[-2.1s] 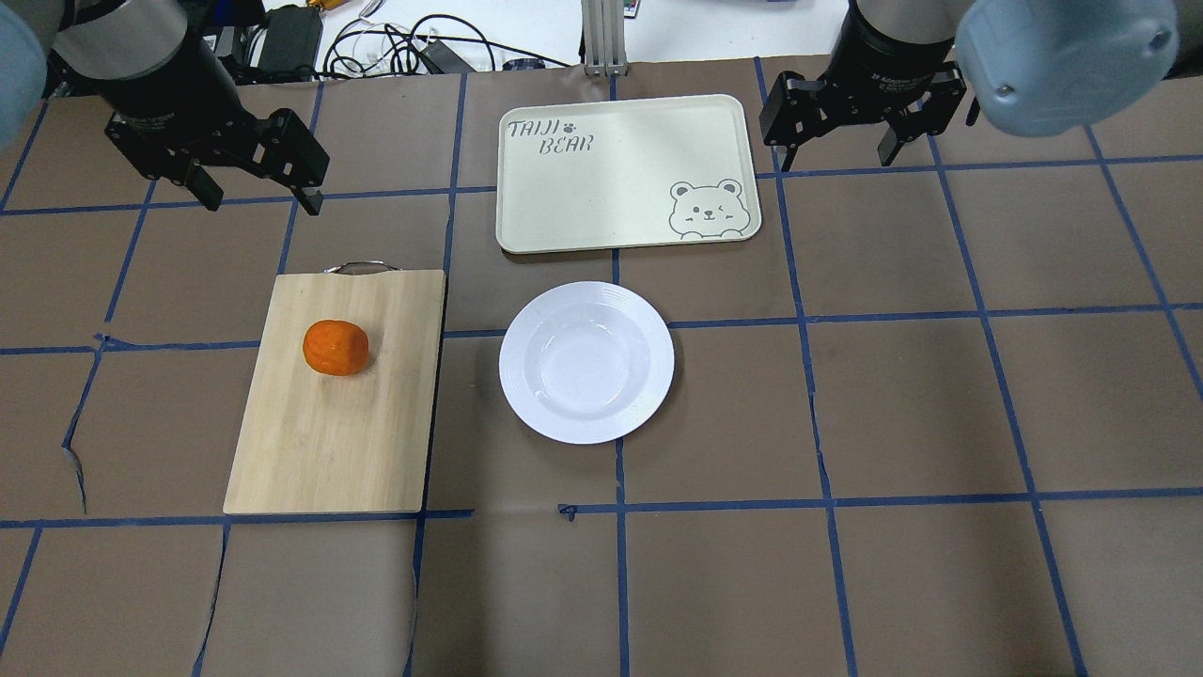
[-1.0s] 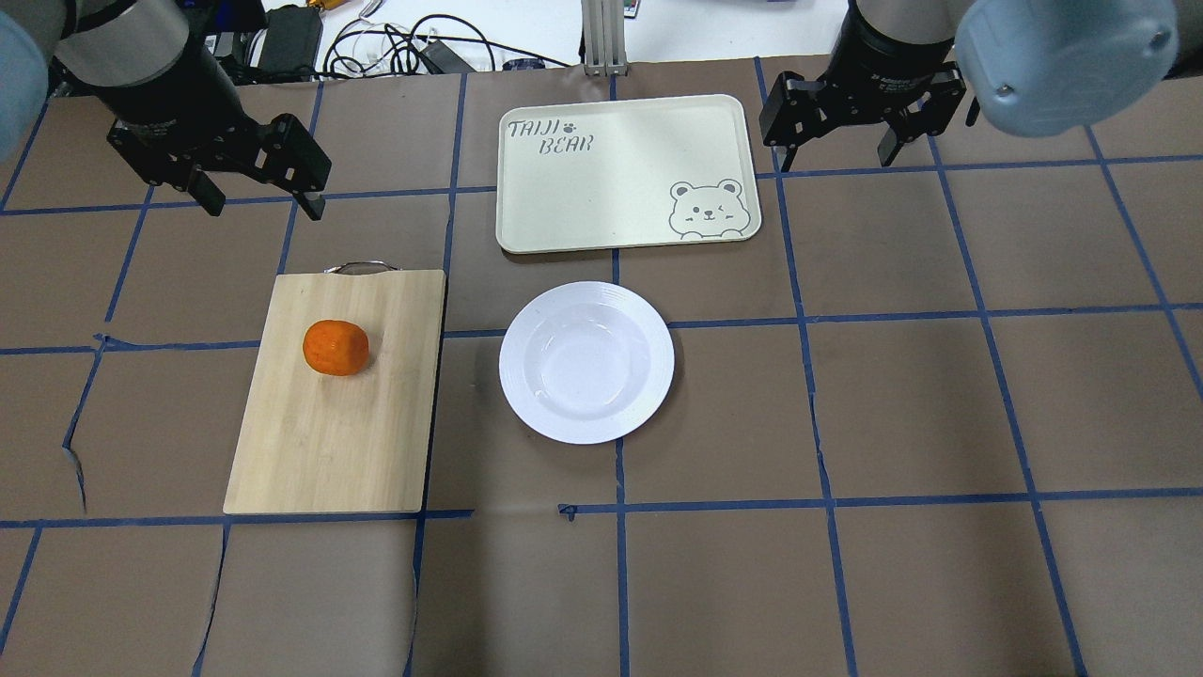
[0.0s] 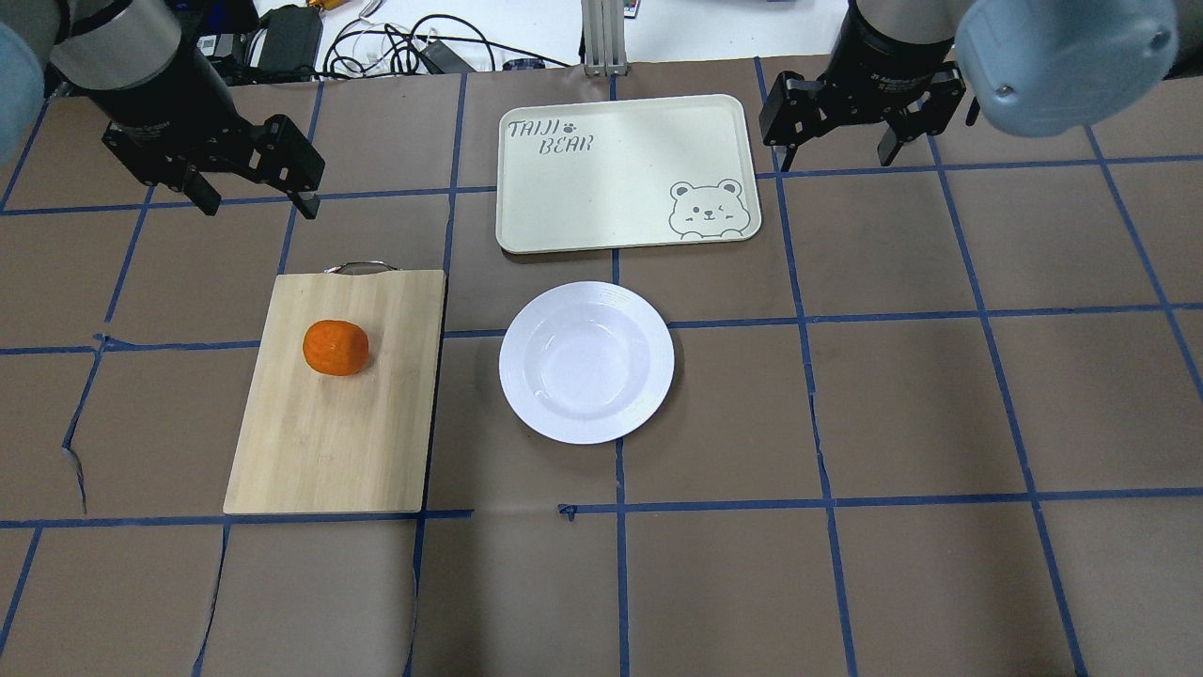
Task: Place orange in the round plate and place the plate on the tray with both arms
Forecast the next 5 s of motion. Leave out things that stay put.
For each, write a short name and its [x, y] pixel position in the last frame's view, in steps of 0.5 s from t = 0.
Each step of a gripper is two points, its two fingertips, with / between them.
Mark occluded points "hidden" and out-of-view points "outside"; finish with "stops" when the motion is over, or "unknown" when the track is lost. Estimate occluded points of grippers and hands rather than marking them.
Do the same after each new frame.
orange: [336, 348] [336, 348] [336, 348] [336, 348] [336, 348] [336, 348] [335, 344] [330, 322] [400, 274] [516, 300] [560, 330]
robot's left gripper: [219, 208]/[311, 211] [220, 189]/[310, 192] [231, 210]/[318, 213] [260, 280]/[338, 279] [267, 314]/[338, 309] [287, 330]/[354, 324] [302, 355]/[367, 345] [306, 342]/[357, 333] [375, 290]/[428, 274] [494, 316]/[546, 297] [535, 344]/[587, 326]

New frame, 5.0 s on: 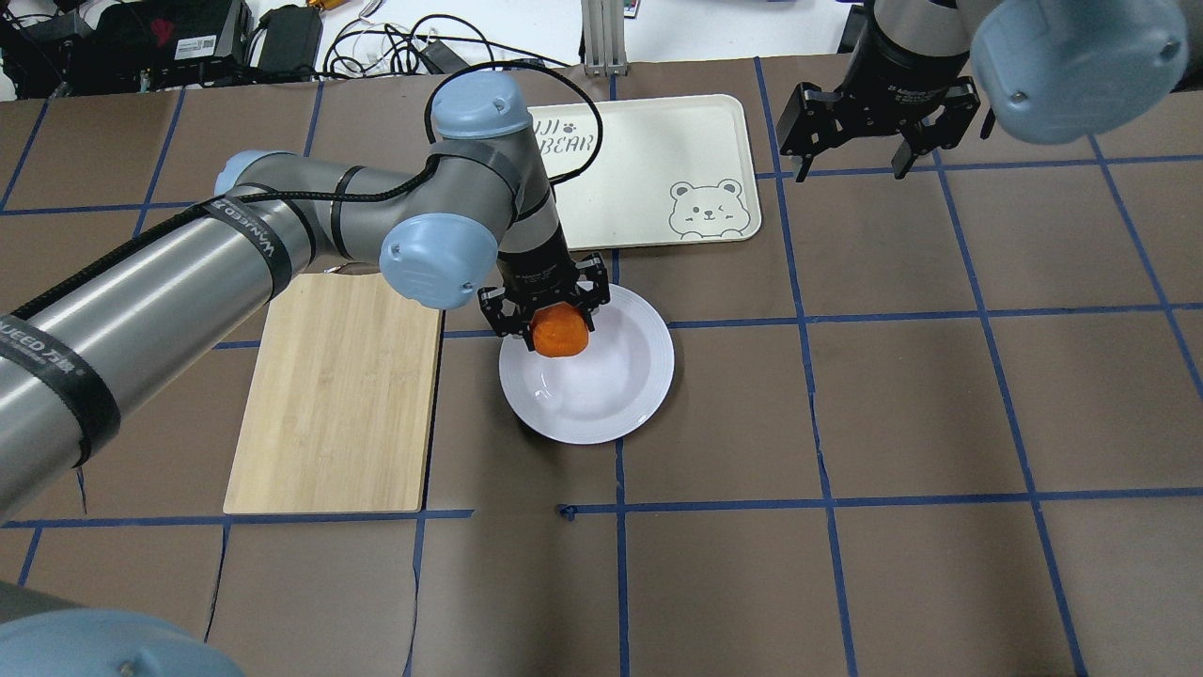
orange: [558, 329] [581, 347] [571, 352] [578, 337] [574, 347] [571, 352] [568, 347] [565, 343] [570, 292] [592, 179] [609, 135]
round white plate: [586, 361] [586, 361] [586, 361] [586, 361] [586, 361] [586, 360] [586, 355] [585, 350] [592, 308] [610, 202] [620, 159]
robot's left gripper: [534, 343]/[586, 326] [521, 318]/[589, 294] [396, 218]/[467, 192] [311, 198]/[383, 166] [280, 186]/[358, 155] [273, 189]/[356, 165] [273, 191]/[357, 172] [267, 189]/[354, 179] [265, 193]/[352, 187] [267, 210]/[353, 210] [268, 218]/[354, 218]
robot's right gripper: [802, 174]/[893, 171] [802, 183]/[891, 183] [747, 197]/[827, 206] [678, 264]/[743, 276] [636, 313]/[699, 327] [628, 341]/[688, 353] [622, 355]/[673, 364] [630, 358]/[646, 360] [643, 311]/[648, 313] [662, 206]/[666, 209] [669, 153]/[672, 155]

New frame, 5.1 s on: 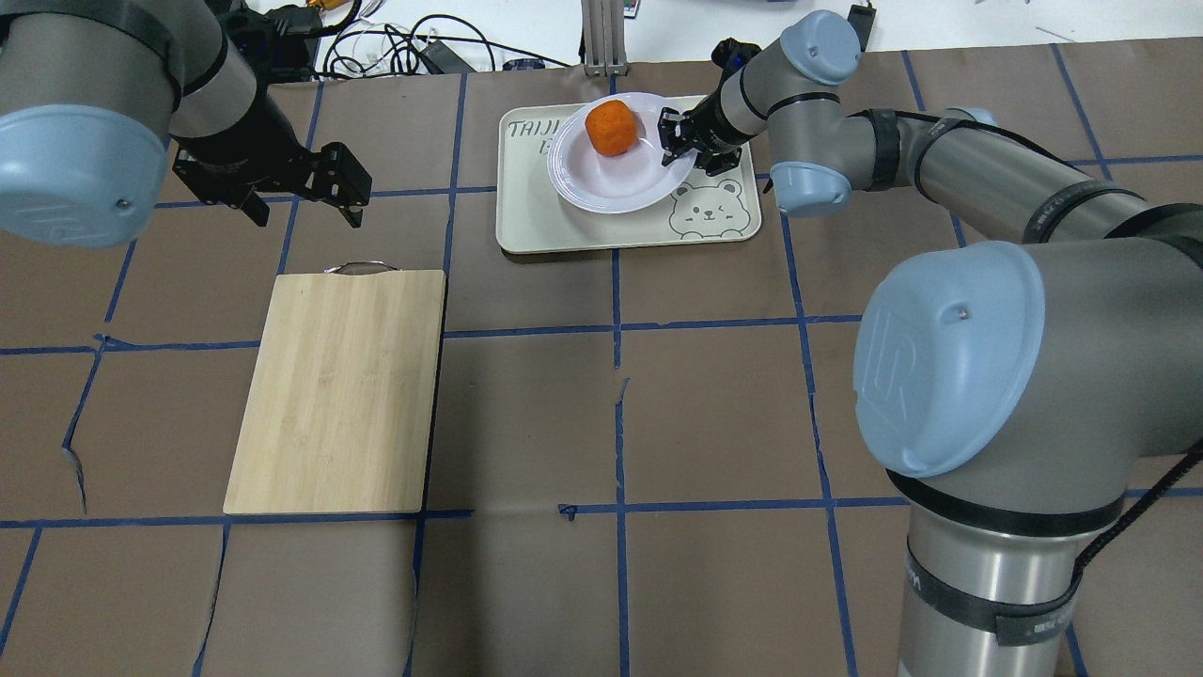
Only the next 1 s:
robot's right gripper: [669, 156]/[673, 158] [676, 150]/[693, 159] [723, 123]/[786, 147]

